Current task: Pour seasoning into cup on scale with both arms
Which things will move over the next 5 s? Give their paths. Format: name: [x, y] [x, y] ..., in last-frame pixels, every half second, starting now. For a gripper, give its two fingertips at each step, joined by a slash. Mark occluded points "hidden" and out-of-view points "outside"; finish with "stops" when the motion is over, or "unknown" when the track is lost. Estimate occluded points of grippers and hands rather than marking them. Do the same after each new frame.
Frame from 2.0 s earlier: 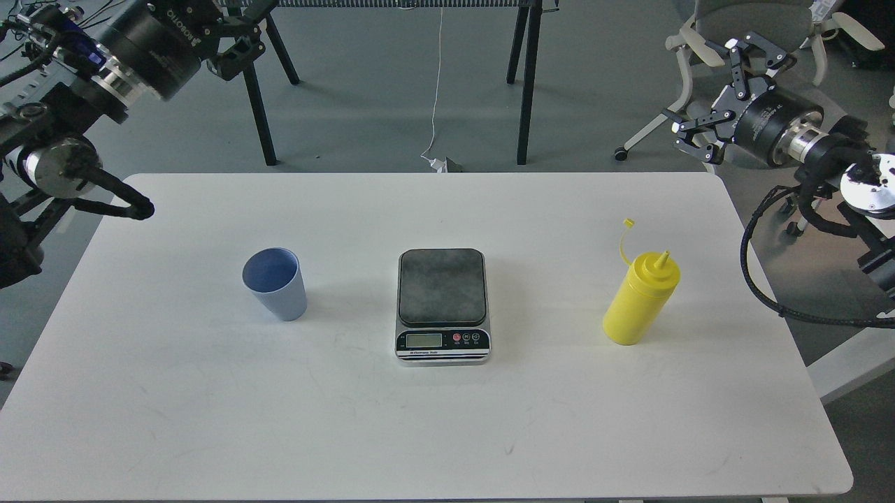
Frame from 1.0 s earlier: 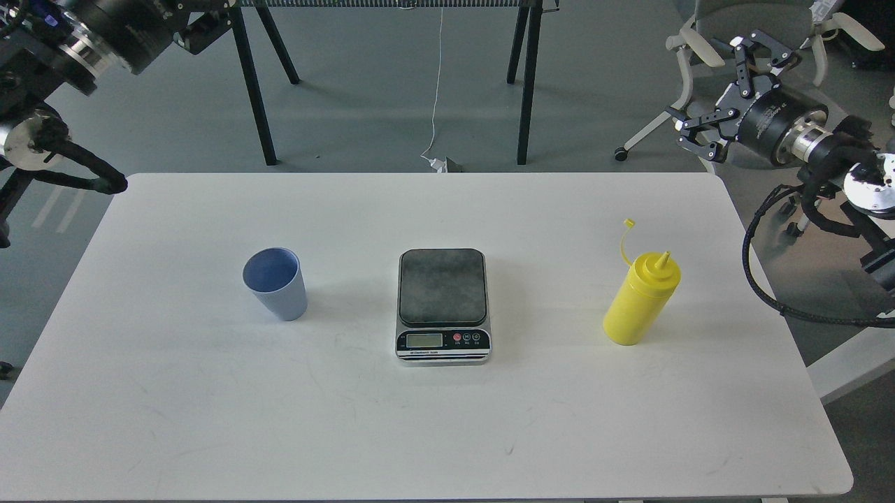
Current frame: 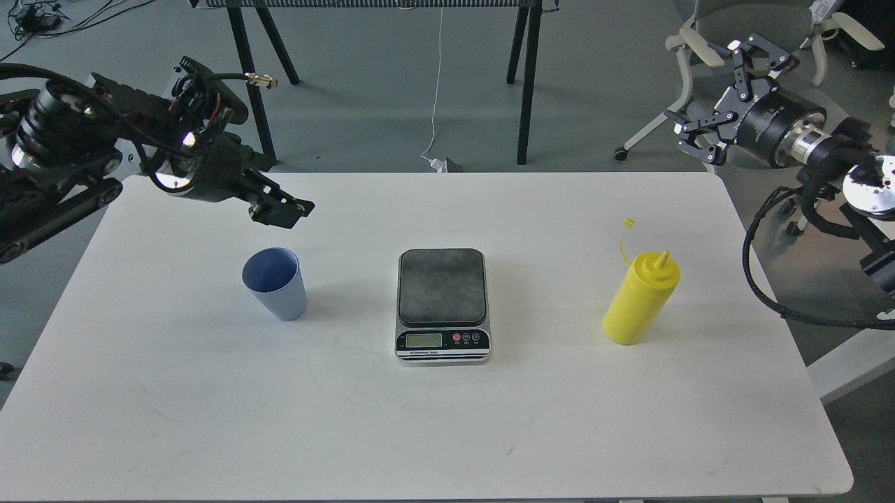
blue plastic cup: [275, 284] [275, 284] [275, 284] [275, 284] [275, 284] [275, 284] [277, 283] [278, 282] [282, 254] [364, 212] [437, 243]
robot's left gripper: [311, 212]/[276, 170] [276, 260]/[244, 218] [280, 271]/[248, 231] [275, 276]/[244, 240] [278, 276]/[251, 246] [271, 278]/[253, 258] [266, 271]/[263, 268] [266, 271]/[265, 270] [276, 242]/[275, 241] [343, 199]/[342, 198] [431, 227]/[430, 226]
robot's right gripper: [714, 44]/[673, 106] [712, 47]/[671, 109] [713, 50]/[672, 111] [717, 52]/[676, 113] [718, 54]/[676, 115] [717, 58]/[676, 118] [719, 59]/[678, 119] [719, 62]/[678, 122] [720, 63]/[679, 123] [720, 59]/[678, 119] [740, 51]/[696, 112]

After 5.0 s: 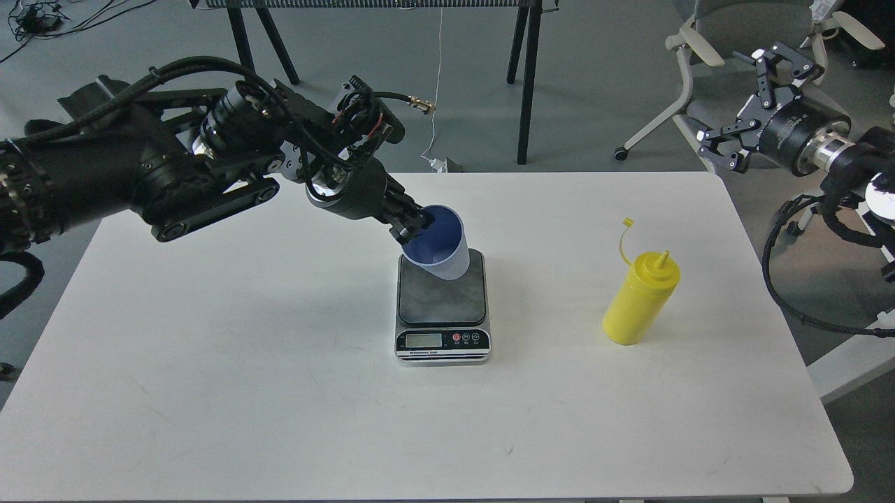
blue plastic cup: [436, 242] [446, 251] [446, 258] stops
robot's left gripper: [427, 225]/[426, 224] [438, 236]/[437, 235] [441, 244]/[439, 242] [439, 247]/[437, 243] [440, 252]/[436, 247] [443, 258]/[426, 237] [450, 256]/[420, 223] [490, 148]/[445, 128] outside outside/[193, 18] outside/[234, 46]
robot's right gripper: [737, 53]/[694, 114] [761, 41]/[714, 103] [761, 43]/[714, 105] [761, 45]/[714, 107] [761, 50]/[715, 111] [761, 53]/[714, 113] [760, 56]/[714, 116] [762, 51]/[716, 112] [782, 43]/[734, 105] outside/[739, 68] outside/[868, 198]

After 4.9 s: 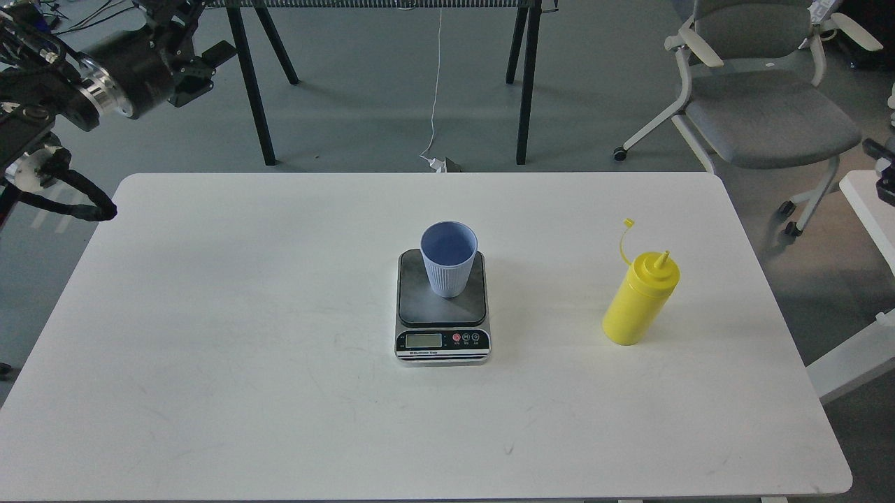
yellow squeeze bottle: [640, 298] [640, 298] [640, 298] [640, 298] [640, 298] [640, 298] [640, 297] [634, 297] [635, 293] [698, 148] [637, 88]
robot's left gripper: outside/[233, 45] [223, 2]/[226, 59] [226, 10]/[228, 65] [226, 17]/[227, 72] [226, 27]/[228, 81] [223, 30]/[224, 83] [222, 33]/[224, 86] [222, 38]/[223, 91] [222, 45]/[224, 97] [224, 45]/[226, 97] [222, 33]/[226, 87]
robot's right gripper: outside/[874, 149] [848, 318]/[793, 356] [770, 325]/[724, 364] [709, 299]/[667, 341] [703, 287]/[661, 329] [680, 283]/[640, 324] [661, 277]/[623, 318] [642, 276]/[612, 310] [629, 288]/[621, 298] [696, 140]/[687, 153] [635, 56]/[634, 71]

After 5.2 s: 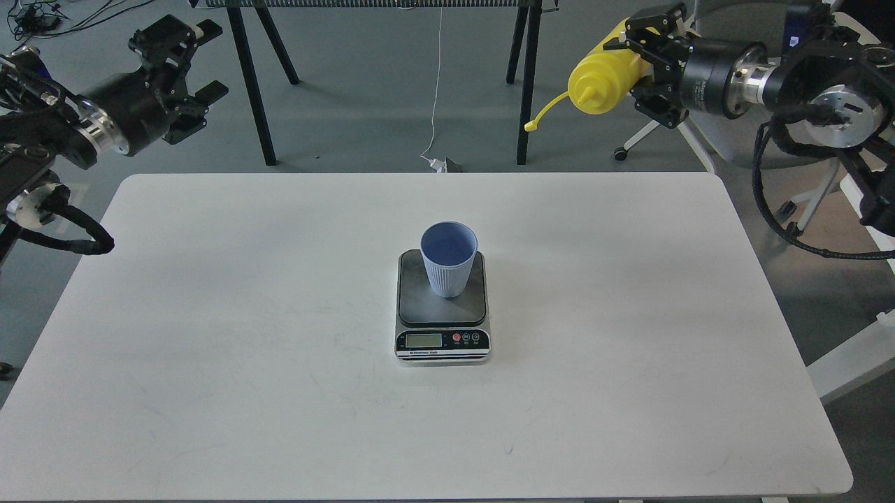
yellow squeeze bottle: [613, 67] [547, 85] [504, 102] [494, 109] [501, 106] [498, 112] [491, 115] [467, 74] hidden [780, 108] [697, 199]
robot's left gripper: [219, 30]/[224, 85] [219, 29]/[224, 84] [217, 27]/[224, 83] [216, 32]/[223, 87] [217, 32]/[223, 87] [217, 32]/[224, 87] [218, 33]/[225, 88] [218, 37]/[224, 91] [215, 38]/[220, 92] [223, 55]/[226, 107] [222, 55]/[225, 107]
robot's right gripper: [602, 51]/[604, 65] [538, 75]/[546, 85] [497, 90]/[507, 97] [490, 103]/[501, 109] [493, 93]/[504, 99] [489, 100]/[499, 107] [485, 109]/[495, 117] [466, 47]/[471, 62] outside [779, 102]/[762, 109] [693, 192]/[679, 195]

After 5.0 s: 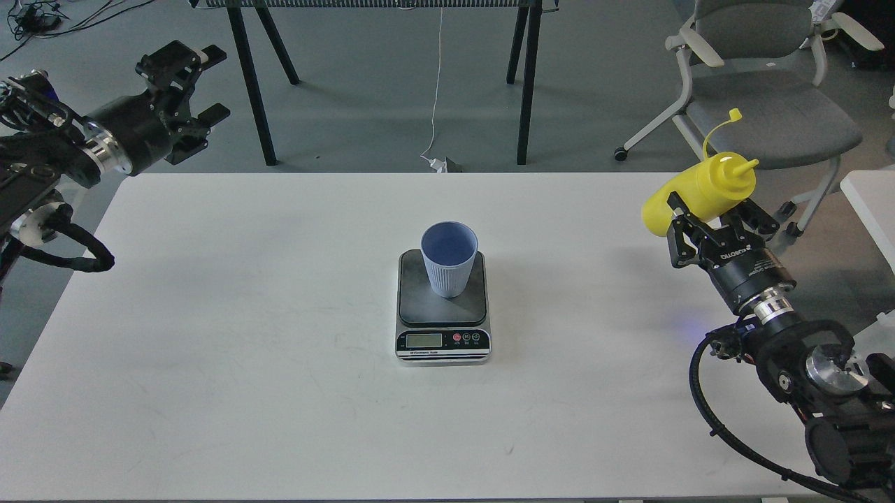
yellow squeeze bottle: [698, 194] [687, 243] [667, 270] [662, 278] [659, 284] [660, 284] [668, 284] [676, 285] stops
robot's left gripper: [223, 55]/[226, 107] [227, 57]/[230, 108] [228, 59]/[230, 110] [229, 59]/[231, 110] [230, 59]/[232, 110] [230, 61]/[232, 112] [230, 59]/[232, 110] [225, 54]/[229, 106] [234, 40]/[239, 93] [240, 30]/[247, 85] [239, 21]/[248, 78]
robot's right gripper: [698, 186]/[684, 190] [688, 235]/[675, 238] [667, 263]/[654, 265] [673, 269]/[643, 274] [684, 276]/[637, 284] [700, 284]/[648, 293] [773, 278]/[716, 294] [846, 234]/[781, 261] [782, 53]/[723, 113] [650, 36]/[606, 95] [633, 20]/[588, 80]

